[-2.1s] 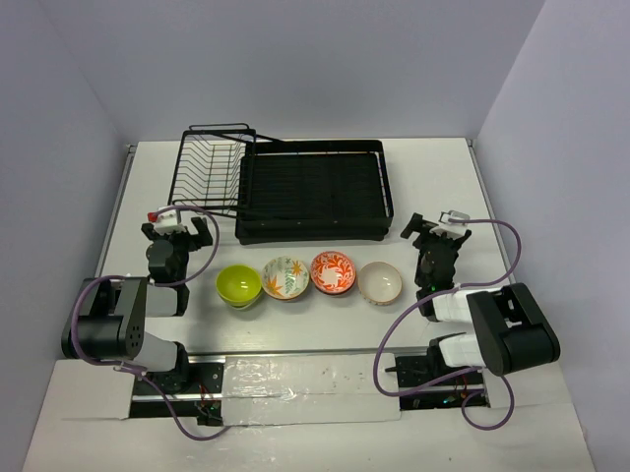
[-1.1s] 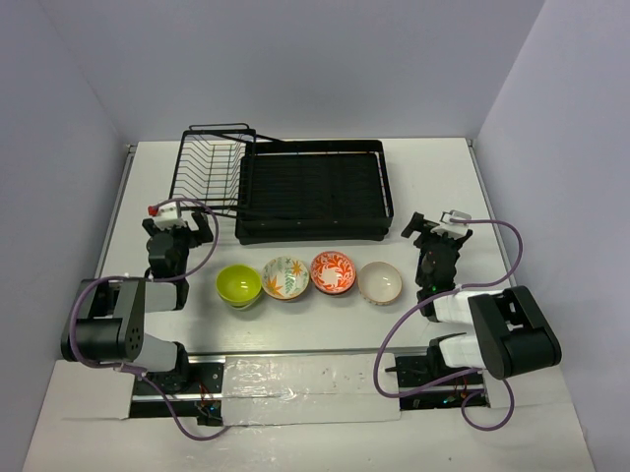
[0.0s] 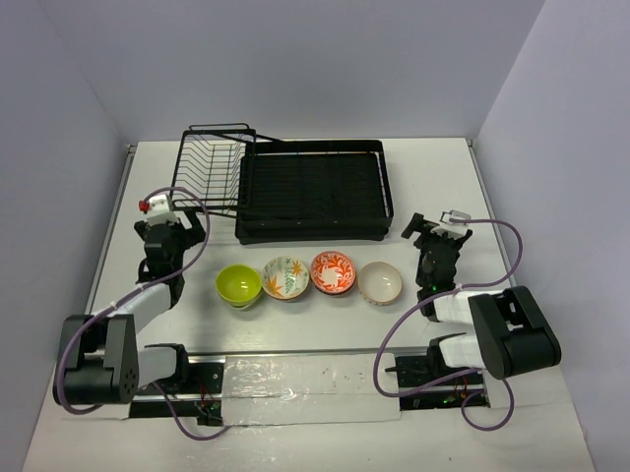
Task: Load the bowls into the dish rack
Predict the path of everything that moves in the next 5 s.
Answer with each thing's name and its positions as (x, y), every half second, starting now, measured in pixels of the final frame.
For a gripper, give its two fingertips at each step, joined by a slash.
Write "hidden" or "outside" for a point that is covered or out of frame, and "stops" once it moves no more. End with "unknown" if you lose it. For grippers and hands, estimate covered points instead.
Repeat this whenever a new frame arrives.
robot's left gripper: (166, 228)/(198, 219) (163, 221)/(197, 211) (160, 174)/(197, 168) (175, 160)/(211, 156) (176, 164)/(207, 154) (175, 160)/(206, 148) (176, 165)/(207, 153) (176, 174)/(204, 157) (179, 173)/(210, 161) stops
robot's right gripper: (417, 214)/(449, 224) (416, 215)/(448, 225) (416, 215)/(448, 225) (419, 202)/(452, 213) (416, 152)/(452, 161) (399, 163)/(436, 169) (385, 173)/(421, 177) (384, 196)/(420, 198) (360, 236)/(389, 233) (373, 253)/(397, 256) (363, 260)/(385, 260)

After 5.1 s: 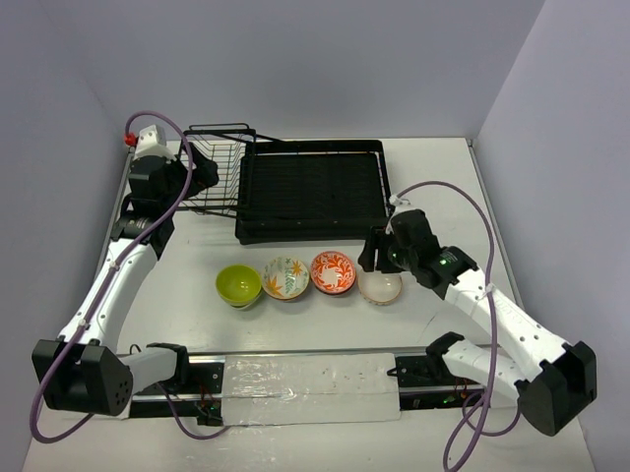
robot's left gripper: (185, 176)/(215, 163) (188, 178)/(218, 166) (189, 178)/(219, 166) (190, 179)/(220, 167) (190, 179)/(221, 167) (191, 179)/(221, 167) (192, 178)/(222, 167) stops
robot's right gripper: (358, 260)/(380, 260) (344, 263)/(363, 261) (342, 267)/(356, 265) (343, 268)/(353, 266) (348, 266)/(352, 265) (349, 265)/(353, 265) (348, 263)/(353, 262) (351, 263)/(352, 263) (352, 262)/(352, 262) (356, 258)/(356, 258) (357, 258)/(357, 258)

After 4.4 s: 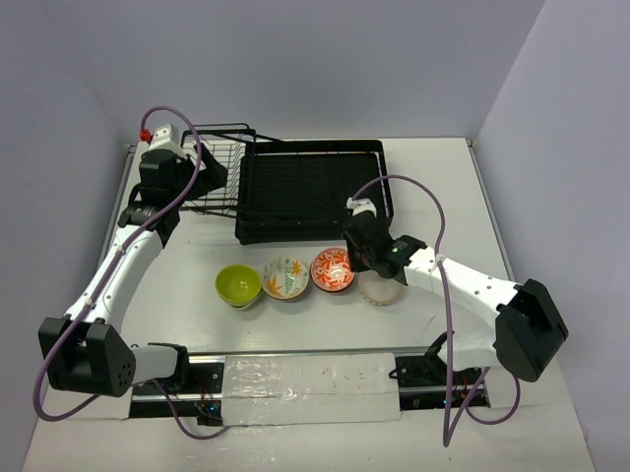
orange floral bowl: (333, 269) (334, 268) (335, 267) (335, 268) (335, 268) (334, 267) (334, 267) (335, 267) (337, 267) (339, 263) (337, 252)
robot's right gripper: (354, 259)/(354, 259) (357, 258)/(357, 258) (356, 258)/(358, 258) (355, 261)/(359, 260) (353, 262)/(358, 261) (353, 261)/(356, 260) (355, 258)/(356, 258) (355, 258)/(356, 258) (357, 258)/(358, 258) (357, 253)/(359, 252) (355, 245)/(356, 244)

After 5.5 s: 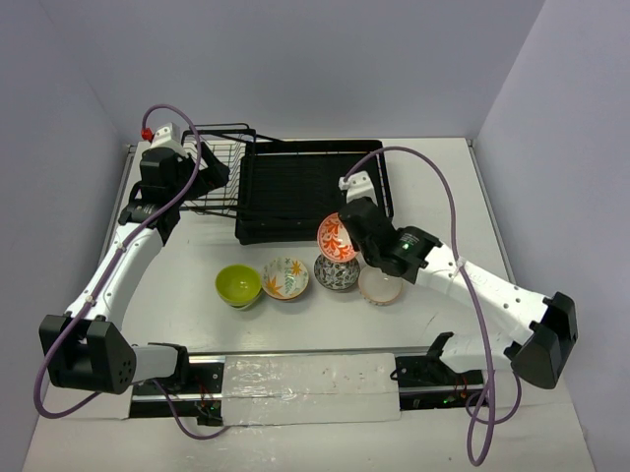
orange floral bowl: (339, 237) (335, 209) (334, 189) (332, 173) (328, 158) (324, 144) (326, 141) (322, 141) (321, 144) (320, 148) (318, 151)
robot's right gripper: (361, 226)/(362, 226) (355, 197)/(356, 196) (353, 171)/(354, 170) (350, 154)/(351, 154) (334, 145)/(335, 145) (332, 130)/(333, 129) (334, 126)/(334, 126) (327, 128)/(328, 127) (333, 130)/(334, 129) (330, 137)/(330, 136) (327, 139)/(327, 139)

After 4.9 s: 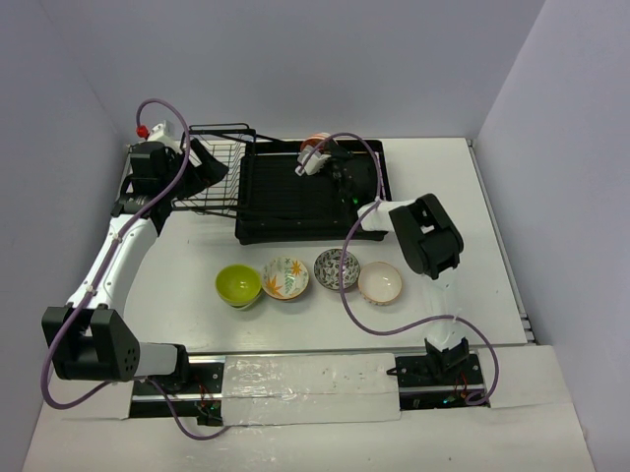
orange floral bowl: (319, 150) (316, 154) (313, 157) (312, 158) (312, 163) stops
robot's left gripper: (202, 180)/(227, 167) (202, 179)/(226, 166) (203, 179)/(227, 166) (203, 179)/(226, 166) (202, 178)/(226, 165) (203, 178)/(226, 165) (203, 177)/(226, 164) (200, 176)/(223, 163) (194, 174)/(218, 160) (185, 174)/(209, 159) (185, 175)/(210, 160)
robot's right gripper: (327, 138)/(328, 138) (324, 143)/(324, 143) (321, 145)/(321, 145) (319, 147)/(320, 146) (318, 152)/(321, 148) (314, 159)/(323, 147) (312, 160)/(324, 143) (307, 161)/(320, 141) (298, 135)/(318, 117) (316, 177)/(334, 169) (341, 232)/(356, 228)

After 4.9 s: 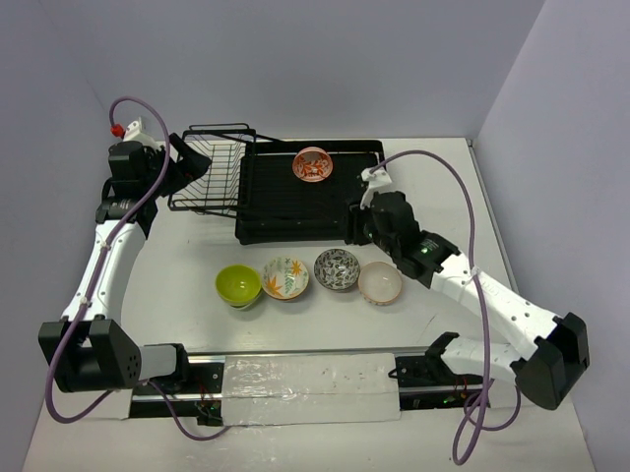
robot's right gripper: (339, 223)/(355, 219) (340, 248)/(355, 244) (342, 261)/(357, 257) (343, 261)/(357, 257) (343, 261)/(357, 258) (344, 260)/(357, 257) (344, 261)/(356, 258) (346, 264)/(352, 263) (347, 263)/(349, 262) (349, 259)/(350, 259) (352, 252)/(353, 252)

